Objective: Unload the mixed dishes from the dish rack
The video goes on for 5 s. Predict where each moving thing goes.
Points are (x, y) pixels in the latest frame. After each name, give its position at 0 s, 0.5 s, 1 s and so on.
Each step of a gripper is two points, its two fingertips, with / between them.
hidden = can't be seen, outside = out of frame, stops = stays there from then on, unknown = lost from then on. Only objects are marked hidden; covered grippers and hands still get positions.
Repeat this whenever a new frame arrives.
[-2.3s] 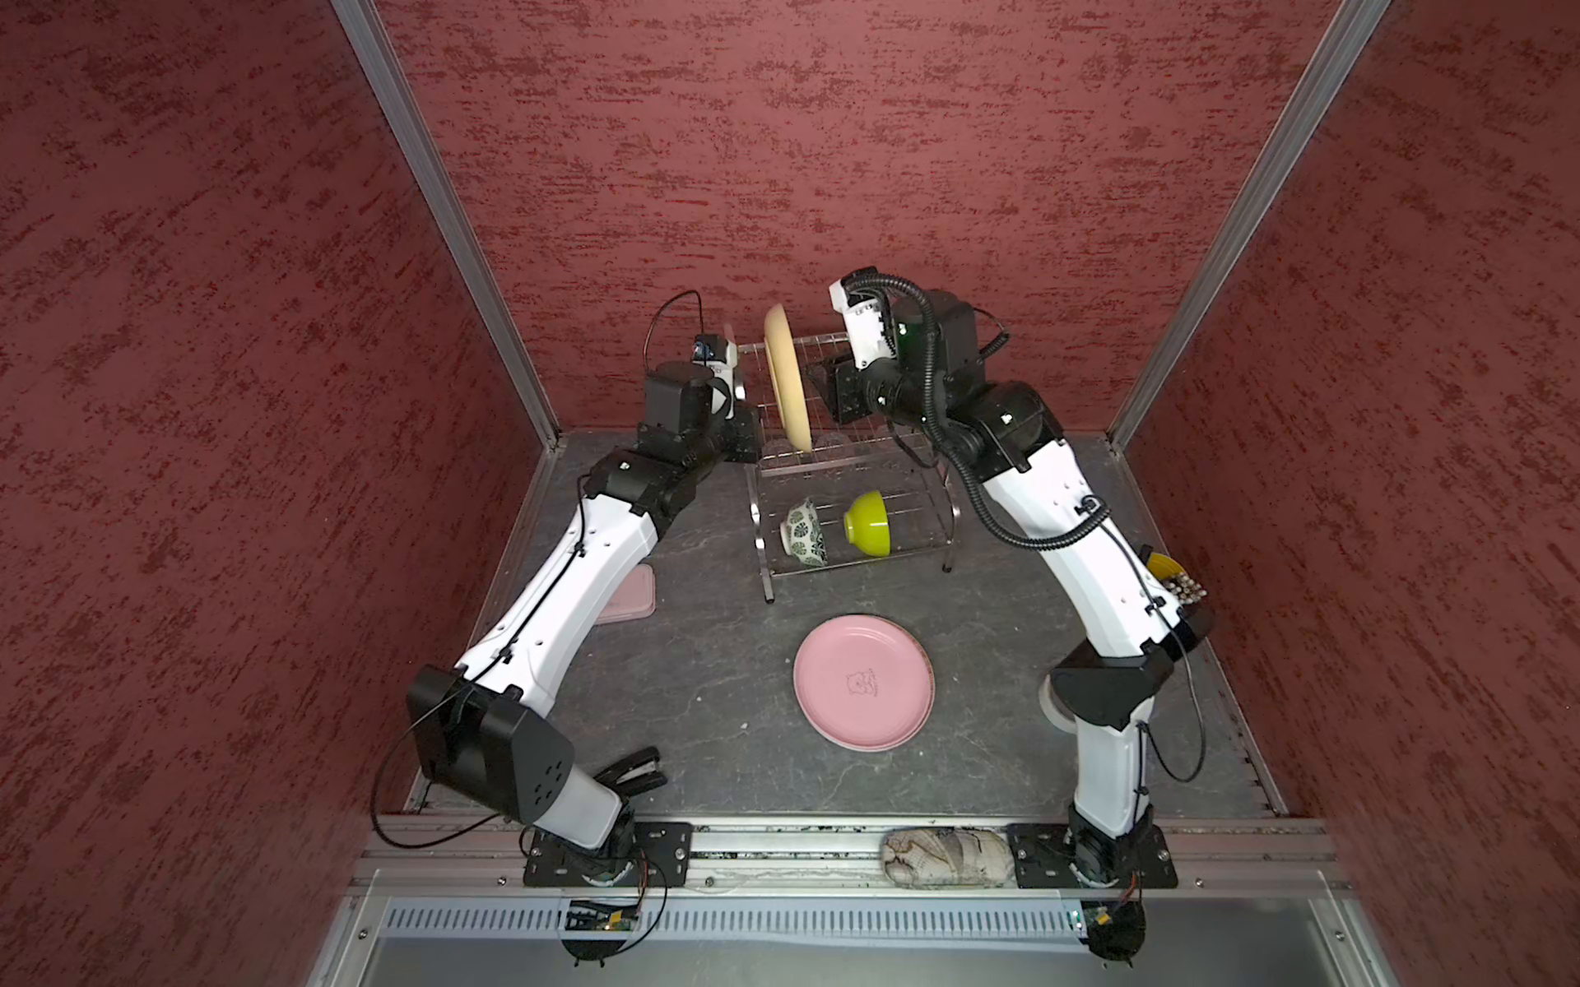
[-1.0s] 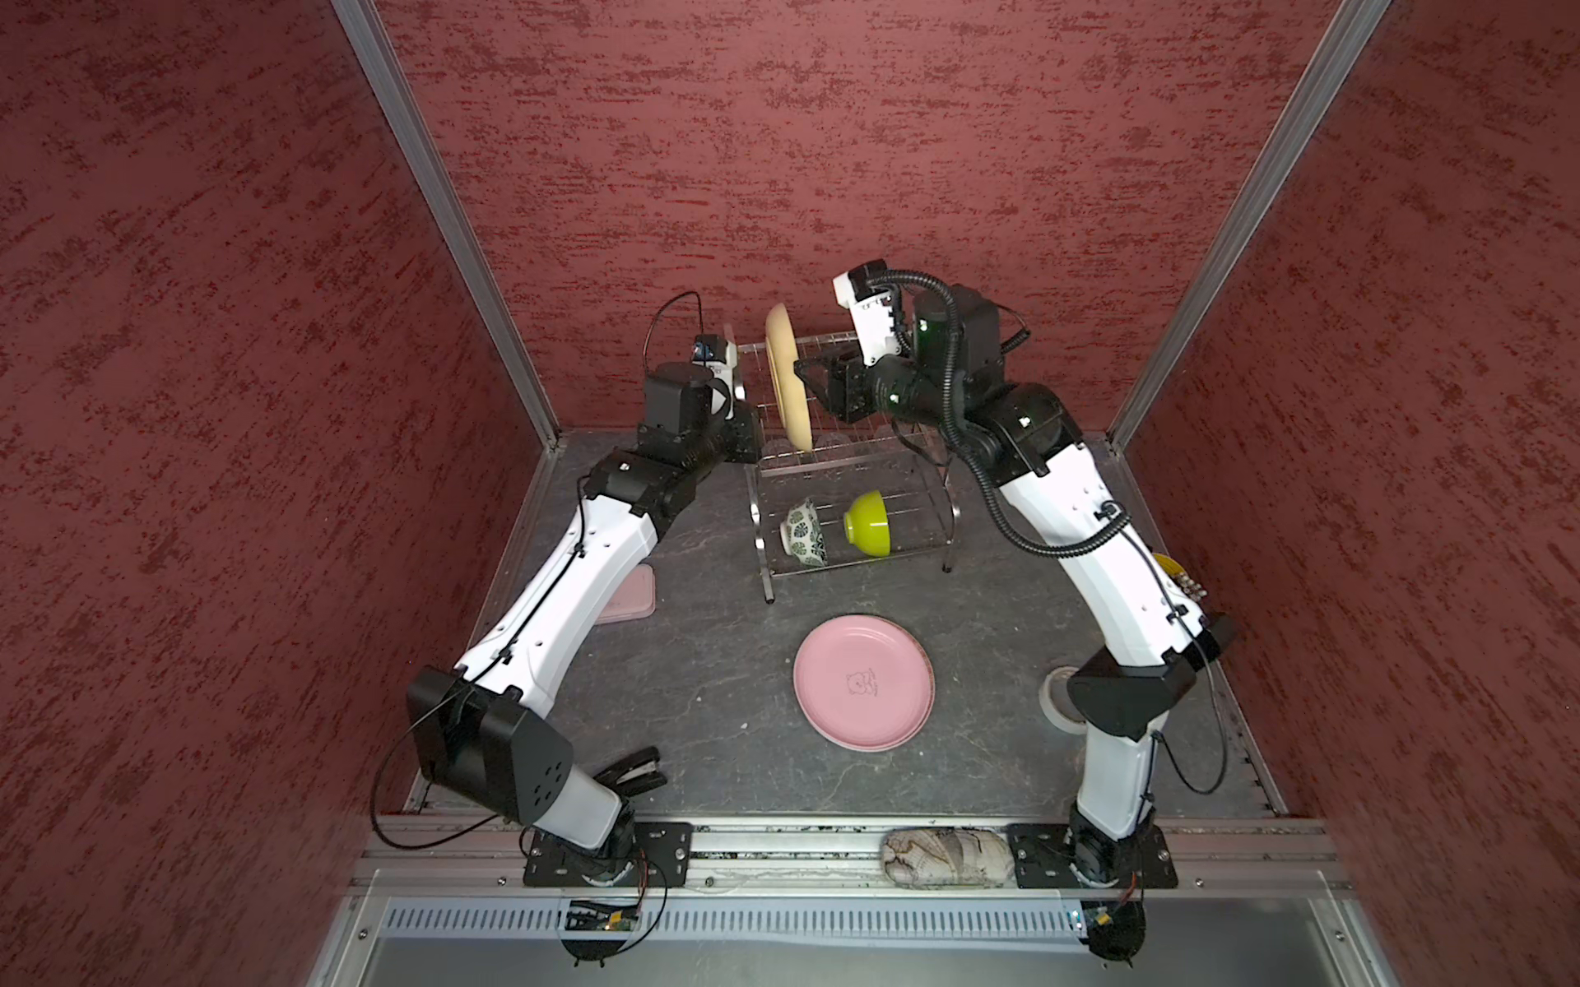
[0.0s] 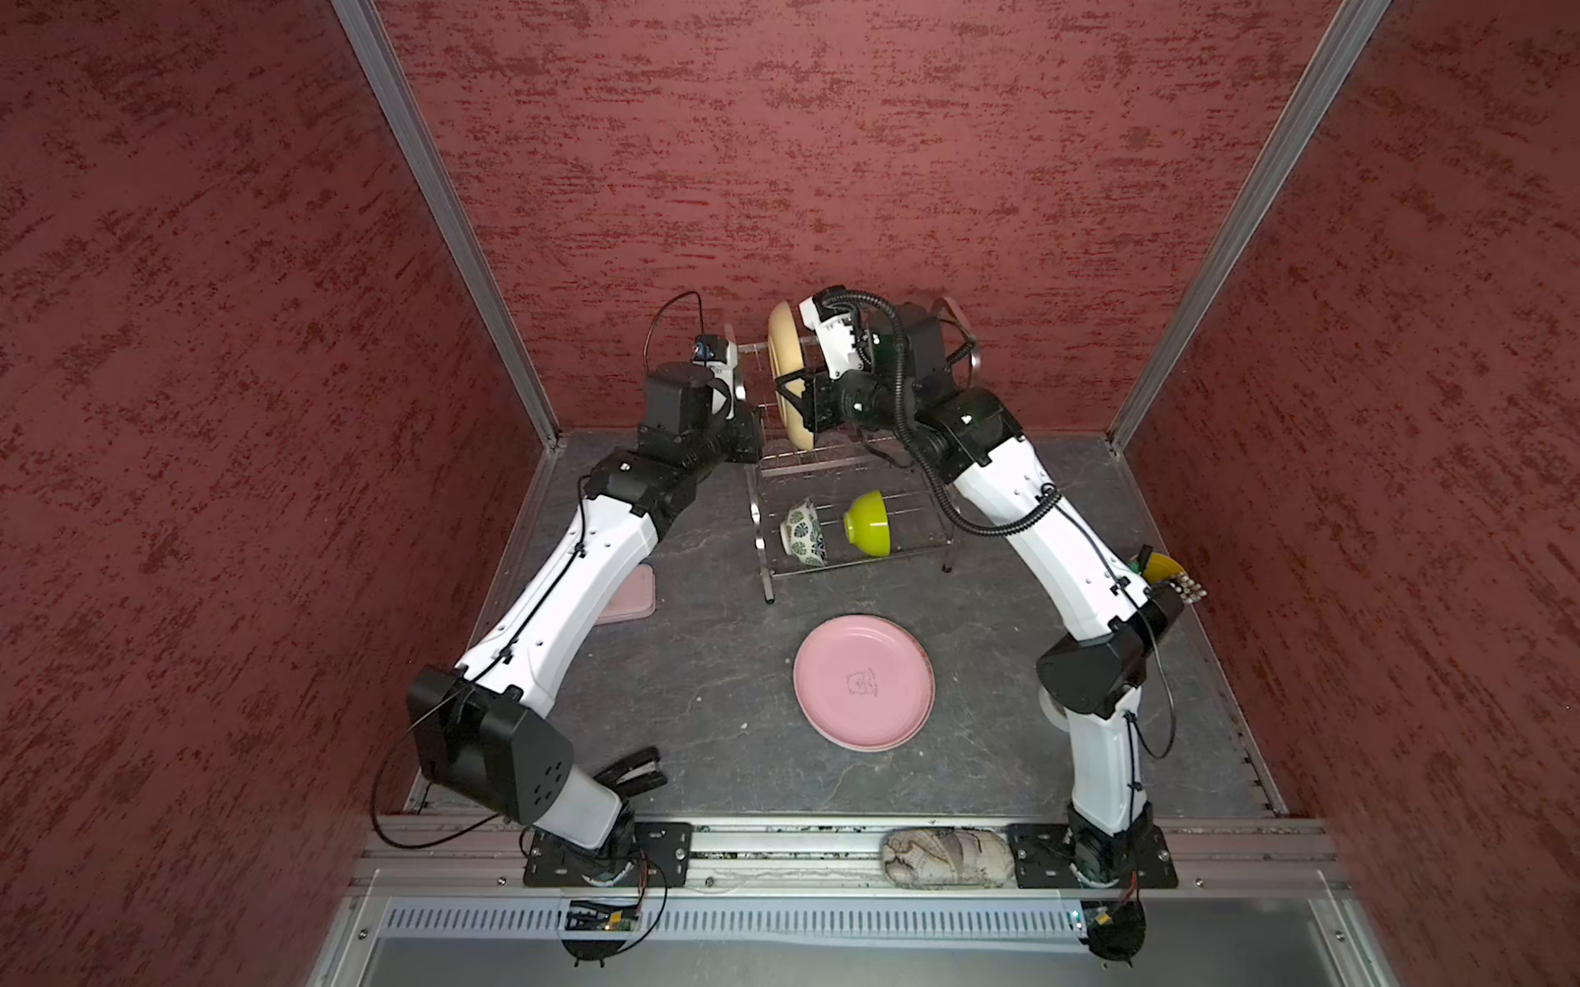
tan plate: (793, 375) (787, 368) (838, 320) (947, 330) (1010, 405) (1025, 494) (995, 580) (931, 636) (887, 658) (869, 664) (869, 667)
robot's right gripper: (781, 381)/(787, 379) (780, 374)/(784, 372) (818, 328)/(822, 326) (936, 345)/(941, 343) (1015, 405)/(1021, 403) (1005, 502)/(1011, 502) (970, 578)/(975, 577) (905, 640)/(909, 638) (841, 672)/(846, 670) (823, 684)/(828, 680) (815, 698)/(835, 682)

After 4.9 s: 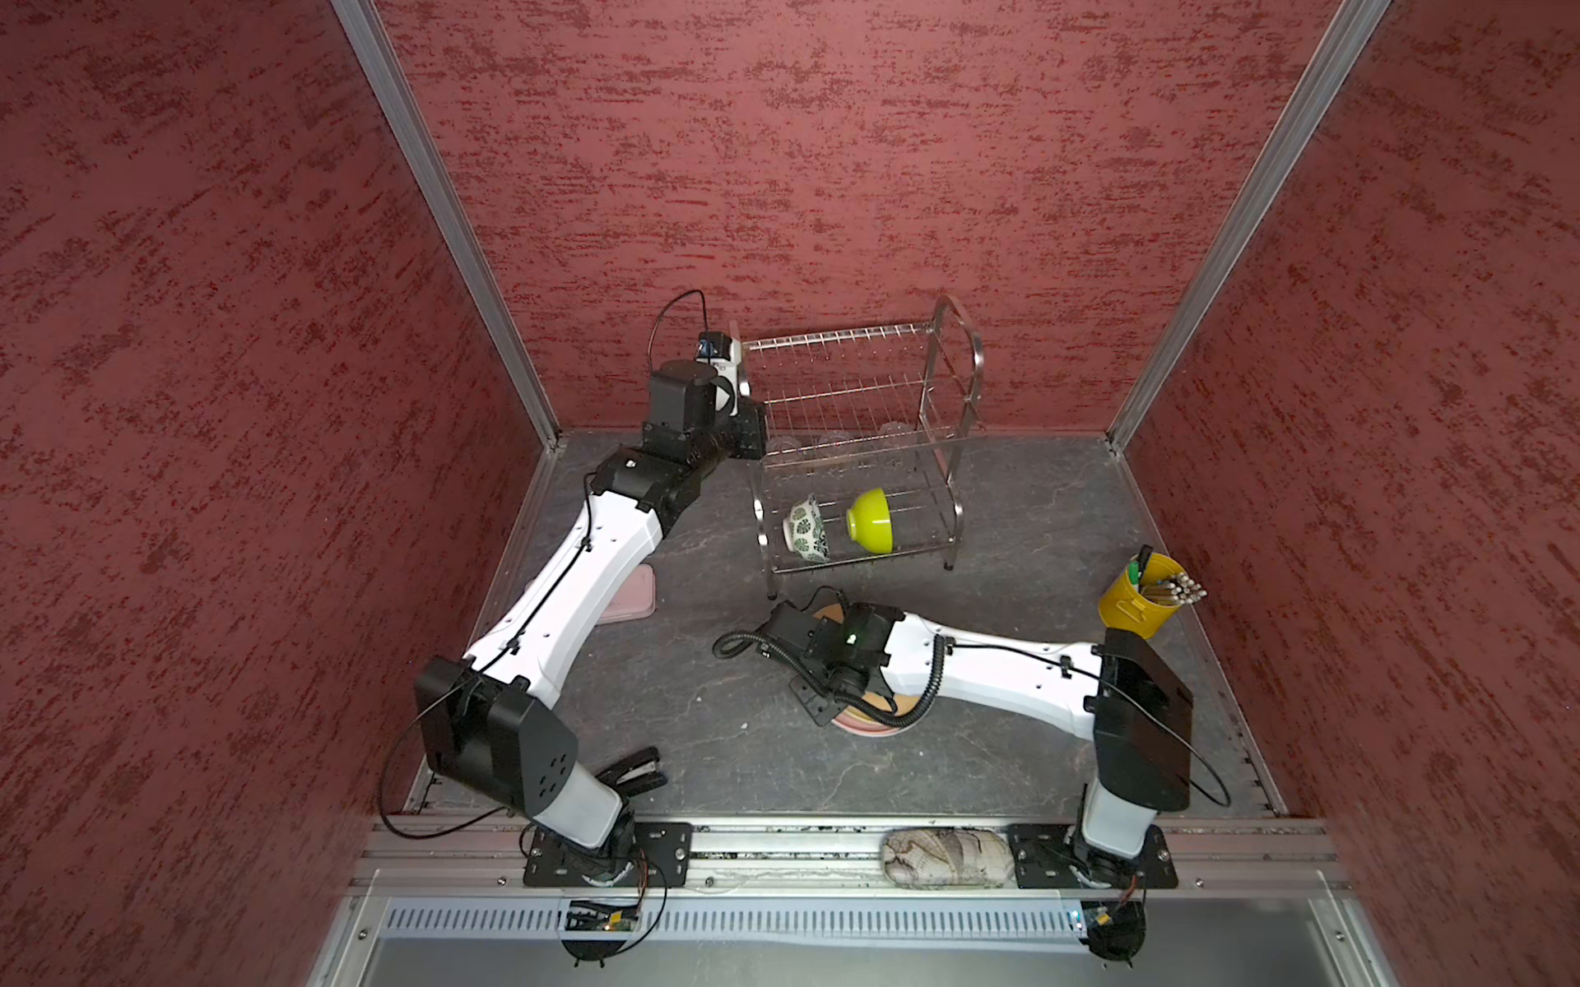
robot's left gripper: (753, 409)/(766, 410) (753, 409)/(766, 410) (753, 409)/(766, 410) (753, 409)/(766, 410) (753, 409)/(766, 410) (759, 422)/(786, 421) (757, 427)/(804, 427) (717, 494)/(770, 492) (713, 556)/(772, 550) (747, 560)/(788, 554) (770, 543)/(783, 541)
robot's right gripper: (819, 695)/(834, 682) (809, 698)/(828, 682) (799, 693)/(799, 693) (809, 700)/(809, 700) (806, 697)/(806, 697) (835, 616)/(835, 616) (877, 585)/(879, 585) (903, 571)/(907, 570) (934, 574)/(943, 572) (905, 573)/(922, 569) (916, 560)/(927, 558)

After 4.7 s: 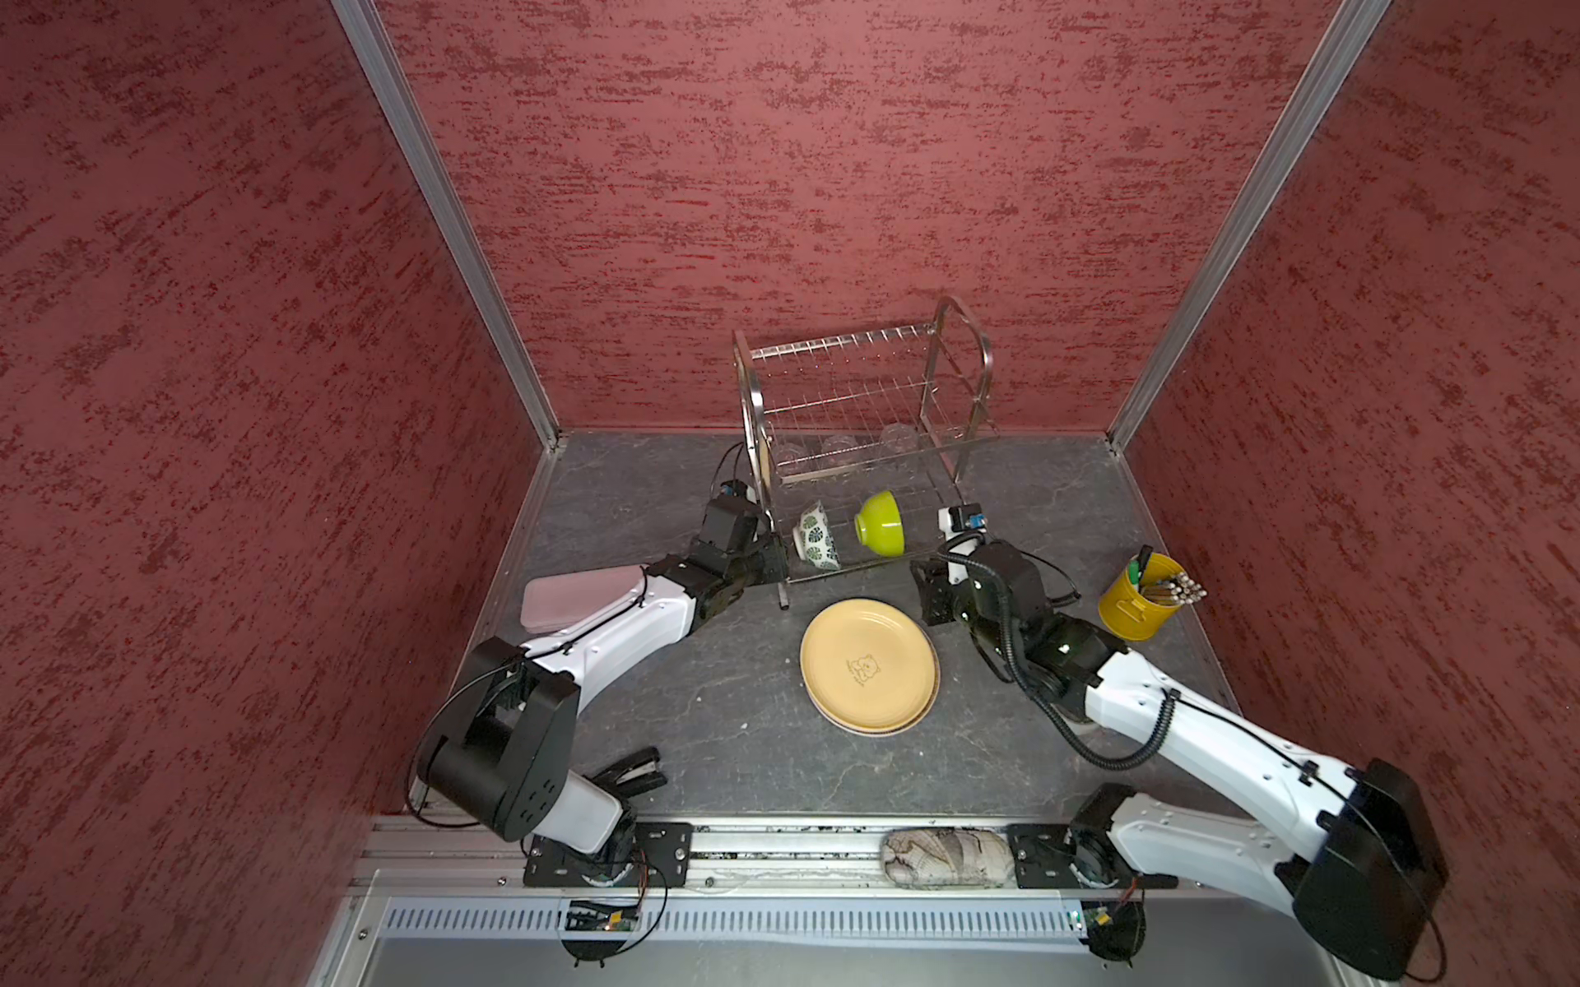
robot's left gripper: (759, 553)/(788, 548) (764, 534)/(774, 532) stops
robot's right gripper: (911, 565)/(928, 562) (912, 555)/(921, 554) (884, 542)/(893, 541) (877, 533)/(887, 532) (880, 531)/(890, 531) (872, 533)/(881, 534) (867, 531)/(882, 531) (877, 520)/(896, 521) (861, 521)/(875, 522) (858, 518)/(864, 519) (853, 520)/(857, 521)

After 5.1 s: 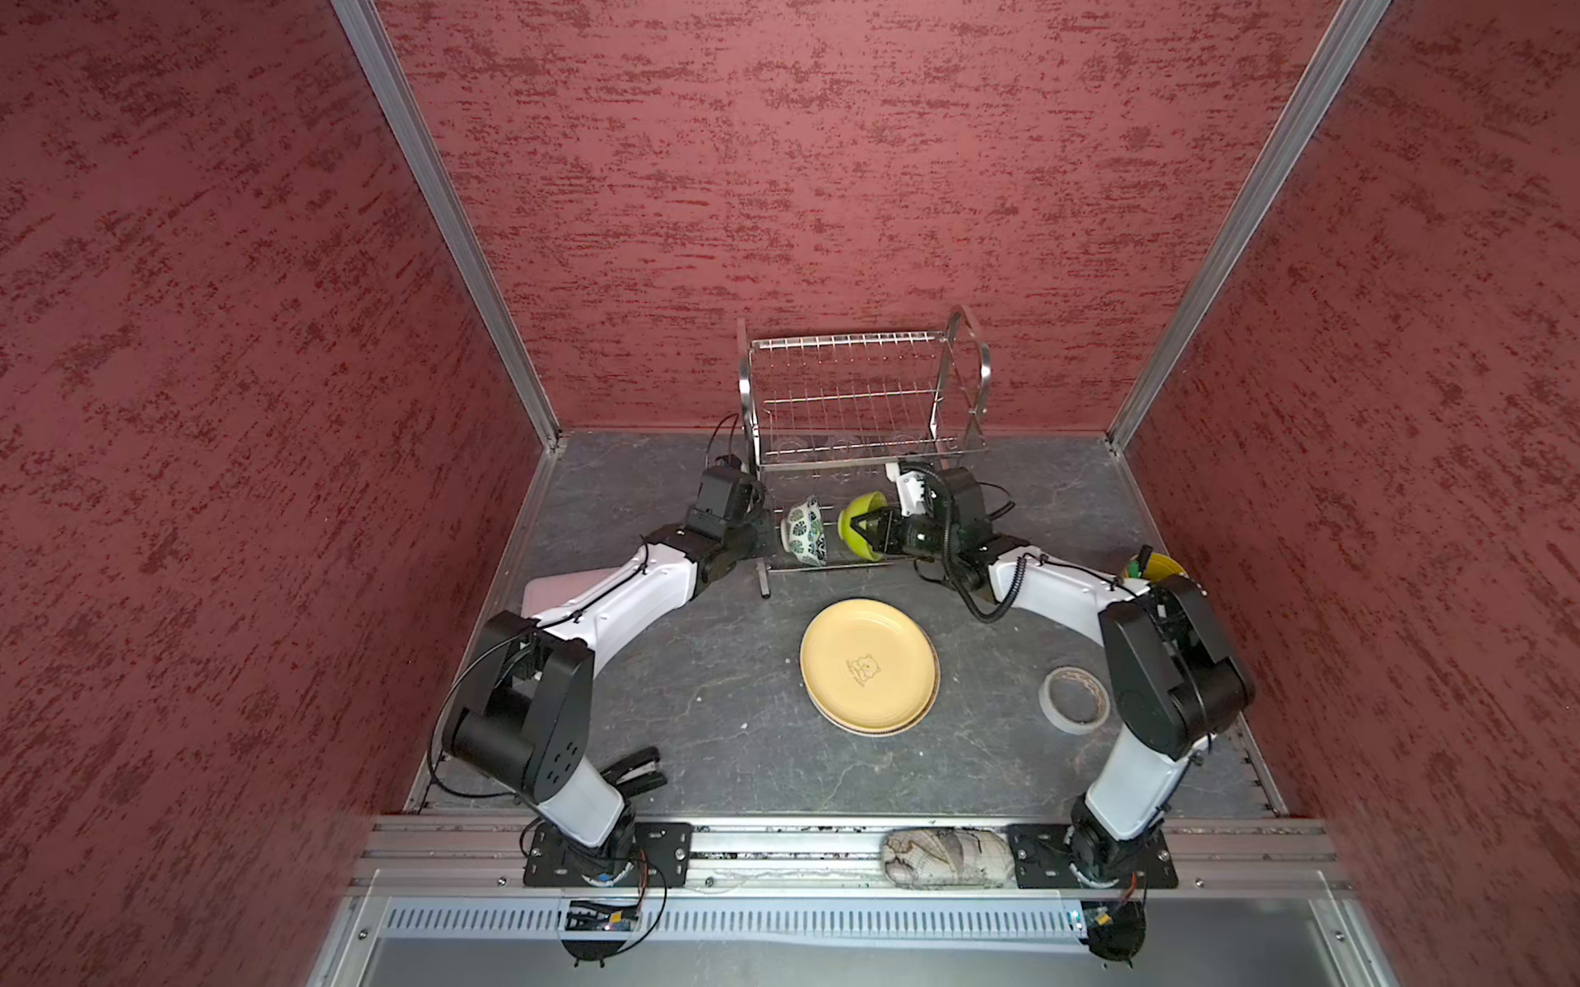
lime green bowl: (864, 523) (876, 523) (872, 526) (864, 526) (873, 540) (913, 582) (977, 630) (1002, 644) (999, 641) stops
robot's right gripper: (853, 520)/(857, 521) (859, 519)/(860, 519) (855, 520)/(857, 521) (853, 519)/(854, 519) (862, 527)/(864, 527) (887, 576)/(889, 576) (951, 623)/(953, 624) (970, 650)/(972, 650) (959, 637)/(962, 637) stops

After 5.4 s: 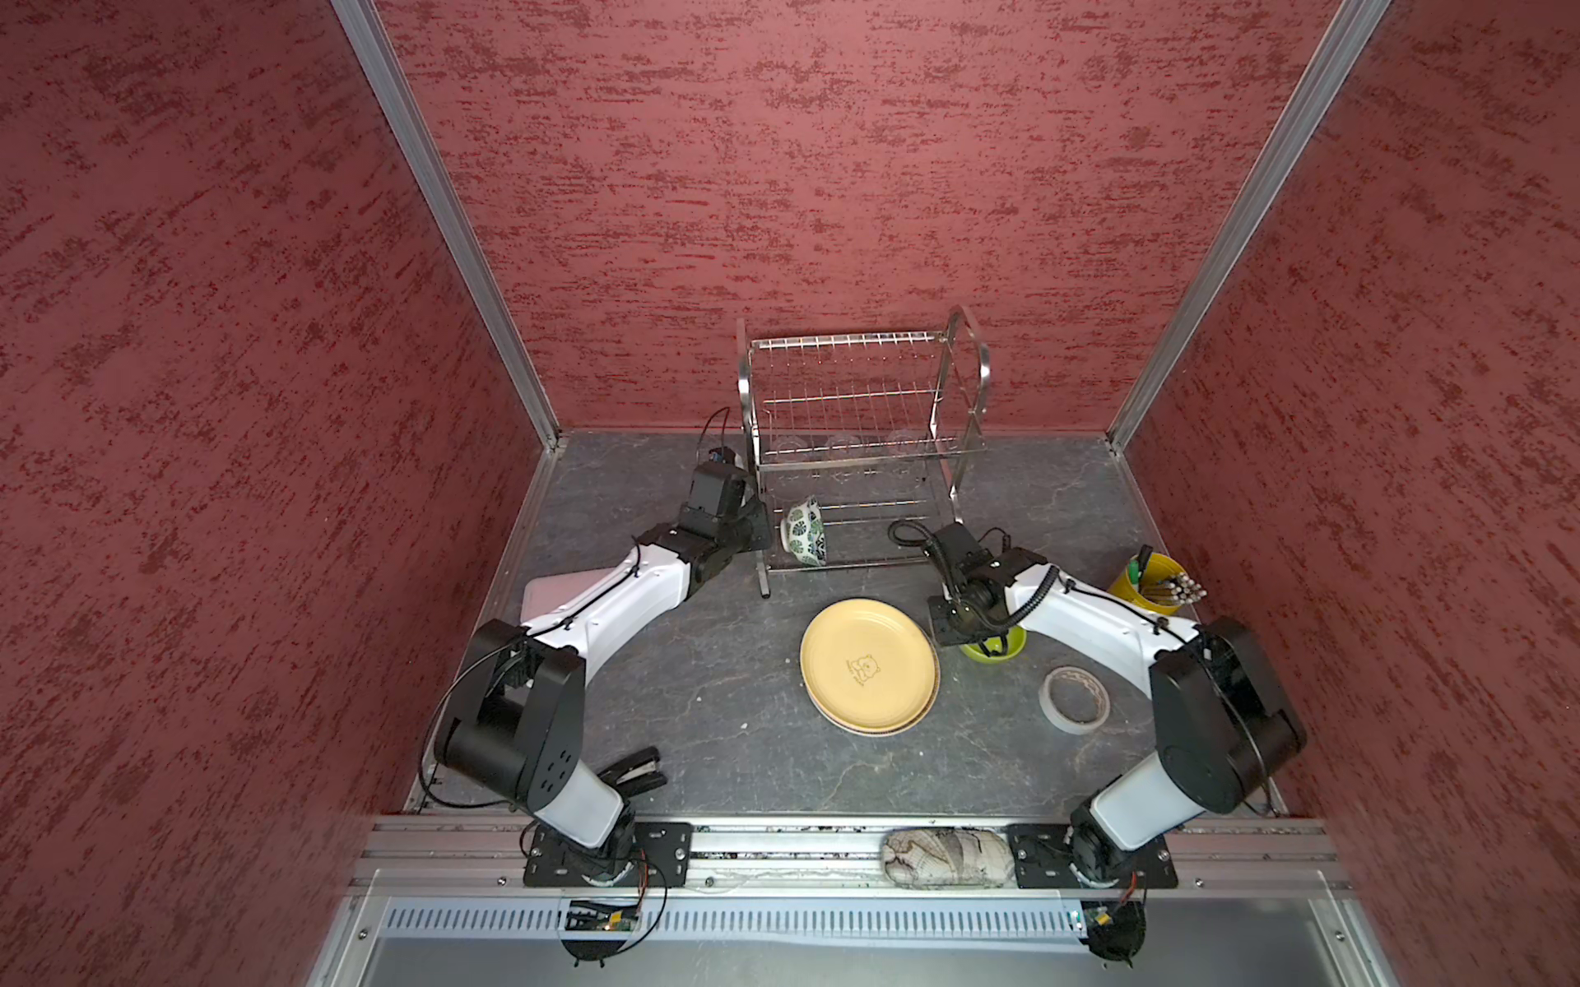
robot's right gripper: (950, 631)/(954, 630) (943, 633)/(959, 631) (935, 613)/(957, 612) (875, 570)/(892, 569) (818, 567)/(835, 561) (808, 553)/(824, 547) (795, 530)/(808, 525) (791, 522)/(797, 520) (793, 526)/(795, 525) (798, 512)/(799, 512) (802, 516)/(803, 516)

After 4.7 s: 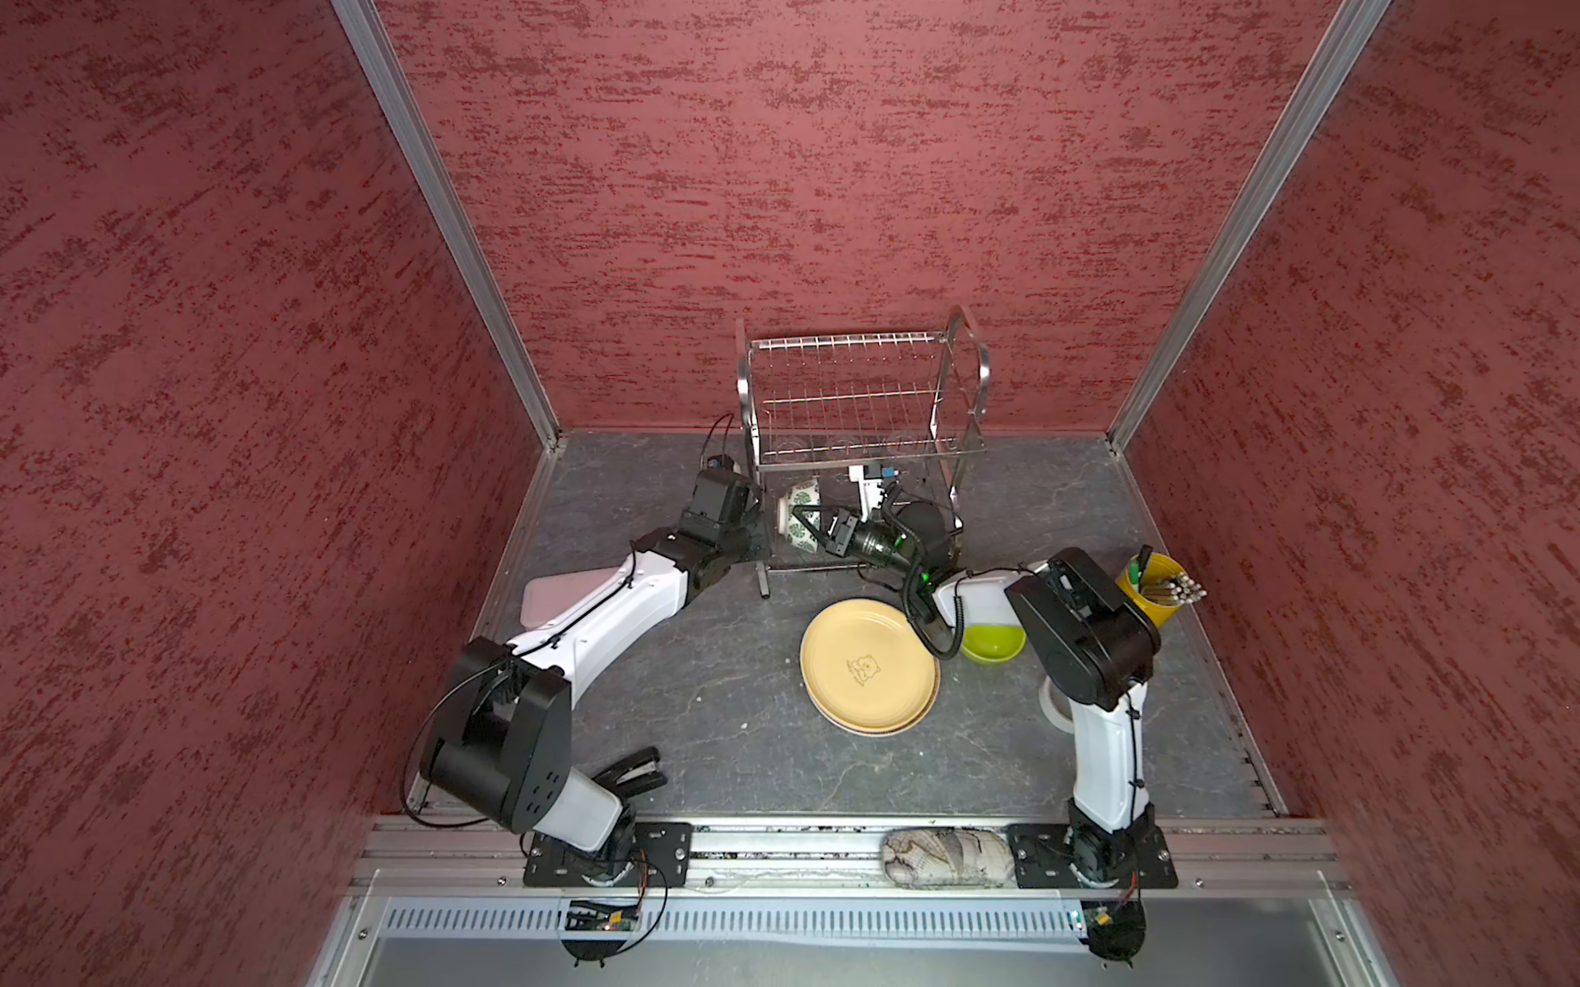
white bowl with green leaf pattern: (800, 513) (807, 531) (833, 543) (876, 571) (943, 605) (983, 624) hidden hidden hidden (990, 627) (990, 627)
robot's right gripper: (797, 507)/(798, 507) (808, 521)/(809, 521) (826, 537)/(828, 537) (856, 575)/(858, 574) (919, 614)/(922, 613) (952, 619)/(956, 619) (960, 625)/(963, 624) (955, 632)/(959, 631) (945, 634)/(967, 630) (938, 615)/(962, 611) (885, 560)/(923, 553)

